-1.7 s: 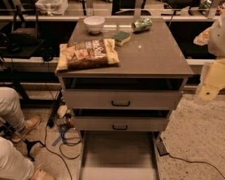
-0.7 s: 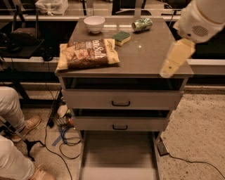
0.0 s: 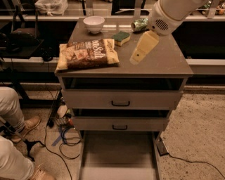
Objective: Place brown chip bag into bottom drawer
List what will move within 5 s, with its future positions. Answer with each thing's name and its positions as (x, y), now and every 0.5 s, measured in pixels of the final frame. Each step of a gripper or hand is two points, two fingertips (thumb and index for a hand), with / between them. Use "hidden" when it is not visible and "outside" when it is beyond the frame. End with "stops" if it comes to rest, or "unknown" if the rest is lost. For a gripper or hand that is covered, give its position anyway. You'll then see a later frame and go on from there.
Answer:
brown chip bag: (88, 54) (88, 54) (88, 54) (88, 54) (88, 54) (88, 54) (87, 53) (89, 53) (103, 56) (116, 59) (118, 62)
robot gripper: (133, 62)/(146, 27) (125, 65)/(136, 31) (115, 65)/(125, 34) (107, 64)/(116, 36) (103, 62)/(112, 37) (101, 62)/(108, 39) (101, 59)/(105, 44) (104, 53)/(106, 47) (119, 51)/(120, 46) (132, 52)/(133, 47) (134, 58)/(135, 53)

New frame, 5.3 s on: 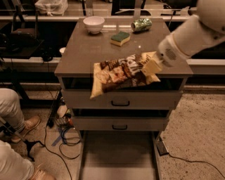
brown chip bag: (126, 73) (141, 104) (153, 120) (142, 131) (130, 142) (125, 150) (125, 150) (126, 150) (127, 150) (128, 151) (126, 153)
robot gripper: (143, 72)/(143, 67) (153, 95)/(153, 89) (157, 107)/(157, 101) (146, 121)/(146, 116) (135, 135)/(135, 131) (129, 143)/(129, 139) (128, 144)/(129, 140) (129, 145)/(129, 141) (130, 146)/(131, 142) (131, 147)/(131, 144) (129, 150)/(129, 147)
human hand: outside outside outside outside (1, 81)/(5, 81) outside outside outside outside outside (1, 91)/(8, 89)

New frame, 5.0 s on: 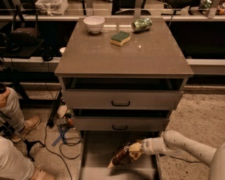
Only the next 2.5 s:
robot gripper: (129, 150)/(129, 147) (127, 151)/(128, 148) (127, 153)/(128, 150) (129, 154)/(130, 151) (128, 154)/(130, 150) (133, 153)/(135, 151)
human hand: (1, 91)/(8, 89) (1, 93)/(8, 89) (1, 95)/(8, 91) (1, 98)/(7, 93) outside outside

